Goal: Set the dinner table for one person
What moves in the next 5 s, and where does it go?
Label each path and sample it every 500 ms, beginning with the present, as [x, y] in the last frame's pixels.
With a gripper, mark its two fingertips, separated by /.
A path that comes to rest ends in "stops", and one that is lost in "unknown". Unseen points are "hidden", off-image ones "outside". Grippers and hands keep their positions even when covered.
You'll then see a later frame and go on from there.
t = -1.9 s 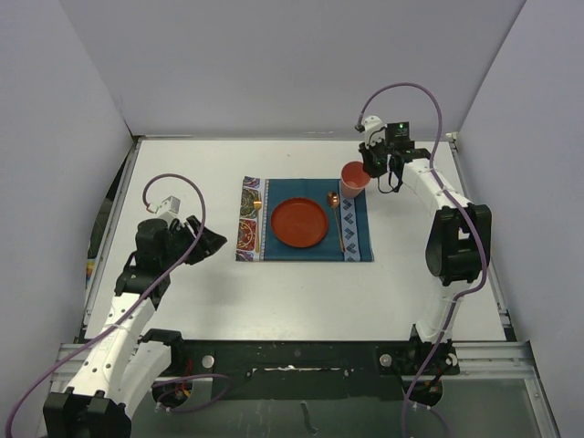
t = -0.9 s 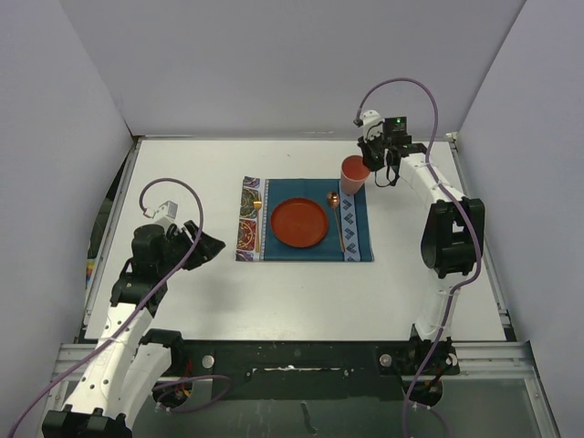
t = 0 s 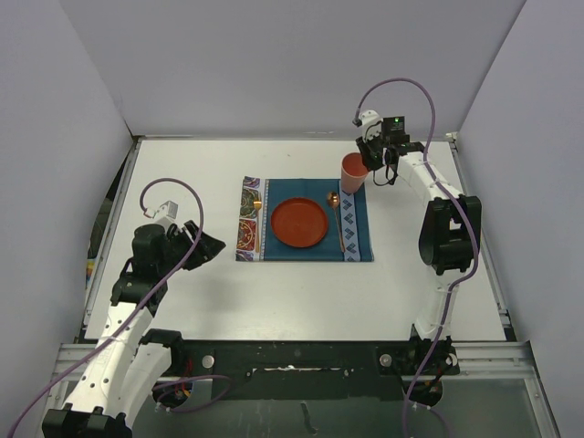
robot's left gripper: [212, 248]/[223, 243] [212, 249]/[223, 244] [211, 249]/[222, 244] [213, 254]/[215, 253] [212, 261]/[213, 260] stops
robot's right gripper: [363, 163]/[367, 160] [360, 165]/[371, 159] [356, 154]/[364, 148] [341, 211]/[347, 206] [333, 210]/[339, 205] [332, 214]/[338, 209] [332, 214]/[337, 209] [331, 214]/[337, 210] [332, 217]/[338, 213] stops

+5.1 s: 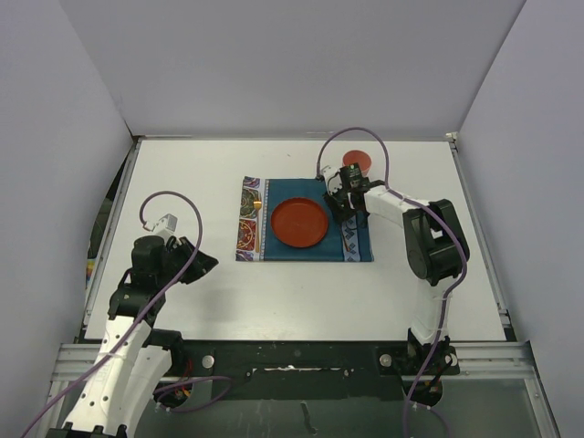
copper spoon: [339, 219] [348, 225] [356, 230] [357, 232] [353, 230] [349, 227] [348, 223] stops
robot's left gripper: [215, 261]/[216, 260] [216, 262]/[218, 261] [218, 262]/[219, 261] [219, 262]/[221, 261] [217, 264]/[219, 263] [215, 274]/[217, 273] [216, 275]/[217, 274] [216, 274]/[217, 273] [216, 274]/[218, 273] [216, 274]/[217, 273] [205, 268]/[213, 265]
robot's right gripper: [335, 219]/[337, 217] [342, 217]/[343, 216] [356, 226]/[357, 225] [354, 223]/[355, 223] [355, 228]/[356, 228] [348, 221]/[349, 222] [347, 220]/[348, 220] [350, 220]/[351, 220] [348, 219]/[353, 220] [348, 219]/[354, 219] [351, 193]/[354, 192]

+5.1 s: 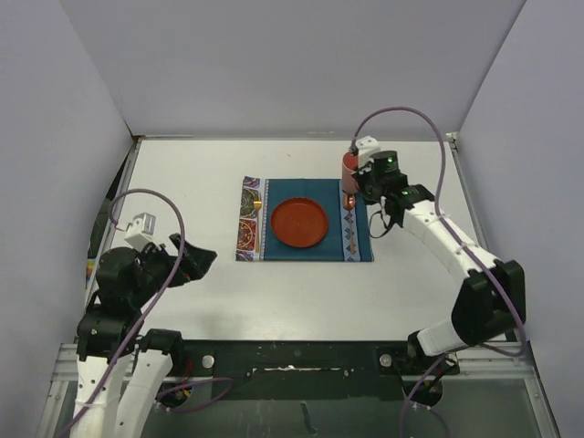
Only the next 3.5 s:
robot's left gripper: [191, 258]/[215, 252] [186, 222]/[218, 223] [180, 228]/[212, 231] [187, 224]/[218, 229] [192, 220]/[221, 229] [184, 229]/[213, 235] [184, 225]/[212, 230] [183, 225]/[212, 230]
robot's right gripper: [364, 190]/[367, 188] [406, 195]/[413, 194] [409, 211]/[415, 209] [397, 233]/[405, 231] [393, 232]/[401, 231] [391, 226]/[400, 225] [384, 226]/[414, 224] [384, 226]/[415, 224]

